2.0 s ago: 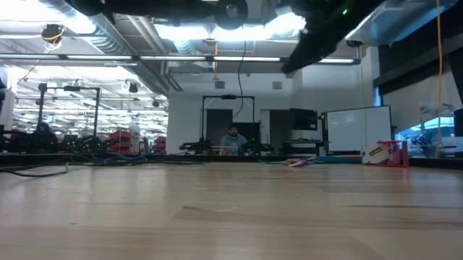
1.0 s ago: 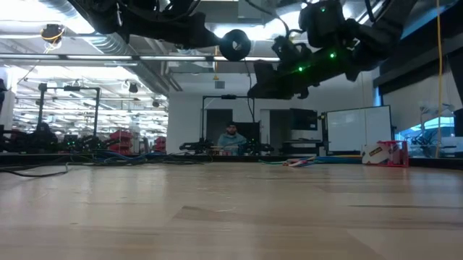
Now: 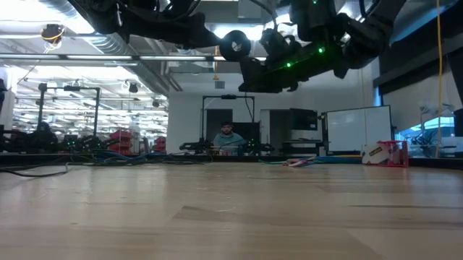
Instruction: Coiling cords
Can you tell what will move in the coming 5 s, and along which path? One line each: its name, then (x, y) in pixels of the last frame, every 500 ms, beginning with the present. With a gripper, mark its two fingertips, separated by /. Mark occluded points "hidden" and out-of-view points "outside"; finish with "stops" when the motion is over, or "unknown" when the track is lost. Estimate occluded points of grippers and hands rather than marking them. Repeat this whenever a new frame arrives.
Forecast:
black cord: (249, 113) (250, 113) (250, 114) (243, 114) (215, 115) (199, 114) (203, 111) (213, 108) (222, 107) (228, 107) (226, 107)
robot's left gripper: (223, 43)/(223, 43) (224, 43)/(224, 43) (224, 42)/(224, 42) (224, 42)/(224, 42) (229, 27)/(229, 27) (224, 41)/(224, 41) (224, 44)/(224, 44) (223, 47)/(223, 47) (224, 44)/(224, 44) (225, 37)/(225, 37) (227, 32)/(227, 32)
robot's right gripper: (240, 90)/(241, 90) (243, 103)/(251, 101) (246, 108)/(251, 107) (242, 97)/(243, 97) (225, 79)/(225, 79) (211, 57)/(211, 57) (211, 42)/(211, 42) (225, 27)/(225, 27) (220, 30)/(220, 30) (219, 49)/(219, 49) (214, 40)/(214, 40)

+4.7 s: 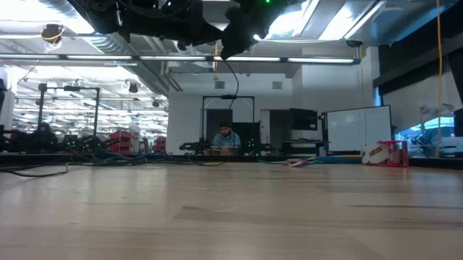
black cord: (231, 107) (223, 107) (216, 107) (217, 107) (227, 109) (233, 110) (228, 109) (227, 128) (235, 131) (247, 114) (248, 106)
robot's left gripper: (225, 36)/(225, 36) (227, 34)/(227, 34) (227, 36)/(227, 36) (227, 37)/(227, 37) (227, 34)/(227, 34) (229, 27)/(229, 27) (229, 30)/(229, 30) (229, 32)/(229, 32) (229, 31)/(229, 31) (232, 30)/(232, 30) (235, 18)/(235, 18)
robot's right gripper: (223, 58)/(223, 58) (215, 35)/(215, 35) (223, 17)/(223, 17) (228, 12)/(228, 12) (218, 45)/(218, 45) (221, 54)/(221, 54) (216, 50)/(217, 50) (230, 24)/(233, 24) (275, 12)/(276, 15) (259, 36)/(259, 38) (250, 25)/(247, 30)

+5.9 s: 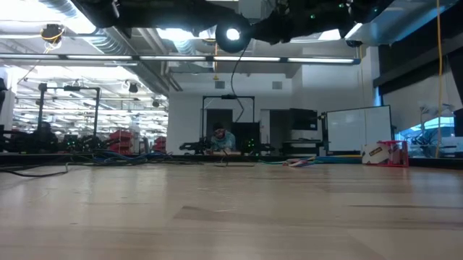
black spool: (233, 34) (237, 27) (237, 27) (237, 28) (237, 28) (236, 28) (235, 28) (232, 29) (229, 29) (228, 27) (227, 24)
black cord: (239, 105) (186, 104) (175, 105) (175, 106) (175, 106) (176, 106) (186, 104) (205, 104) (226, 105) (221, 107) (210, 108)
robot's left gripper: (235, 14)/(235, 14) (213, 36)/(214, 34) (211, 49)/(211, 48) (205, 39)/(205, 36) (195, 38)/(194, 35) (202, 32)/(201, 28) (211, 7)/(211, 7) (239, 5)/(240, 5) (254, 26)/(254, 26) (252, 27)/(252, 27) (253, 16)/(253, 16)
robot's right gripper: (241, 33)/(241, 34) (247, 24)/(247, 24) (246, 27)/(246, 27) (246, 28)/(246, 28) (246, 28)/(246, 28) (246, 28)/(246, 28) (246, 28)/(246, 28) (238, 31)/(238, 31) (238, 30)/(238, 30) (236, 26)/(236, 26) (236, 25)/(236, 25)

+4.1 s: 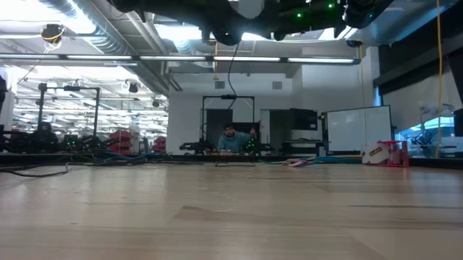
black spool: (228, 30) (228, 26) (227, 23) (227, 17) (226, 14) (226, 14) (226, 14) (225, 13) (224, 11) (227, 10) (230, 10)
black cord: (231, 105) (219, 107) (207, 108) (202, 109) (202, 109) (203, 109) (203, 109) (208, 108) (209, 108) (196, 109) (193, 109)
robot's left gripper: (253, 28)/(253, 28) (252, 27)/(252, 27) (253, 17)/(253, 17) (249, 34)/(249, 34) (245, 50)/(245, 50) (234, 35)/(238, 35) (224, 35)/(227, 34) (230, 42)/(231, 41) (239, 48)/(239, 48) (221, 70)/(221, 70) (213, 77)/(213, 77)
robot's right gripper: (237, 28)/(238, 28) (236, 26)/(236, 26) (235, 24)/(236, 24) (235, 10)/(235, 11) (235, 10)/(235, 10) (235, 11)/(235, 12) (235, 12)/(235, 12) (235, 11)/(235, 11) (234, 7)/(234, 7) (236, 10)/(236, 10) (240, 8)/(240, 8)

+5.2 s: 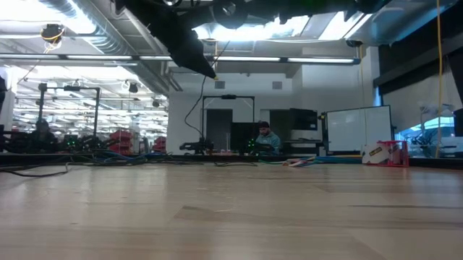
black spool: (230, 10) (231, 22) (231, 35) (224, 45) (220, 48) (220, 44) (218, 36) stops
black cord: (194, 109) (198, 108) (210, 106) (214, 106) (213, 107) (213, 106) (214, 105) (217, 105) (219, 105) (219, 105) (232, 105)
robot's left gripper: (213, 76)/(213, 77) (206, 57)/(206, 57) (208, 30)/(208, 30) (218, 24)/(218, 24) (237, 35)/(237, 35) (233, 22)/(233, 22) (233, 27)/(235, 26) (238, 47)/(242, 48) (217, 45)/(220, 45) (217, 47)/(219, 47) (231, 34)/(231, 34)
robot's right gripper: (240, 9)/(240, 9) (241, 20)/(241, 20) (241, 34)/(241, 34) (233, 42)/(233, 42) (232, 47)/(233, 47) (231, 40)/(232, 40) (230, 36)/(230, 36) stops

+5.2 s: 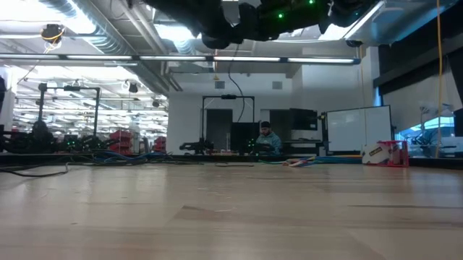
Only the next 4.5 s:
black spool: (217, 34) (222, 29) (226, 25) (227, 27) (223, 32) (215, 43) (212, 49) stops
black cord: (239, 105) (228, 106) (218, 107) (215, 105) (216, 105) (219, 107) (217, 109) (214, 109) stops
robot's left gripper: (242, 41)/(242, 41) (234, 73)/(234, 73) (213, 80)/(213, 80) (198, 64)/(198, 64) (196, 34)/(196, 34) (199, 30)/(199, 30) (207, 31)/(207, 31) (218, 38)/(218, 38) (218, 27)/(223, 26) (211, 6)/(215, 8)
robot's right gripper: (227, 34)/(227, 34) (230, 26)/(230, 26) (237, 23)/(237, 23) (237, 26)/(237, 26) (236, 31)/(237, 31) (227, 49)/(227, 49) (222, 61)/(222, 60) stops

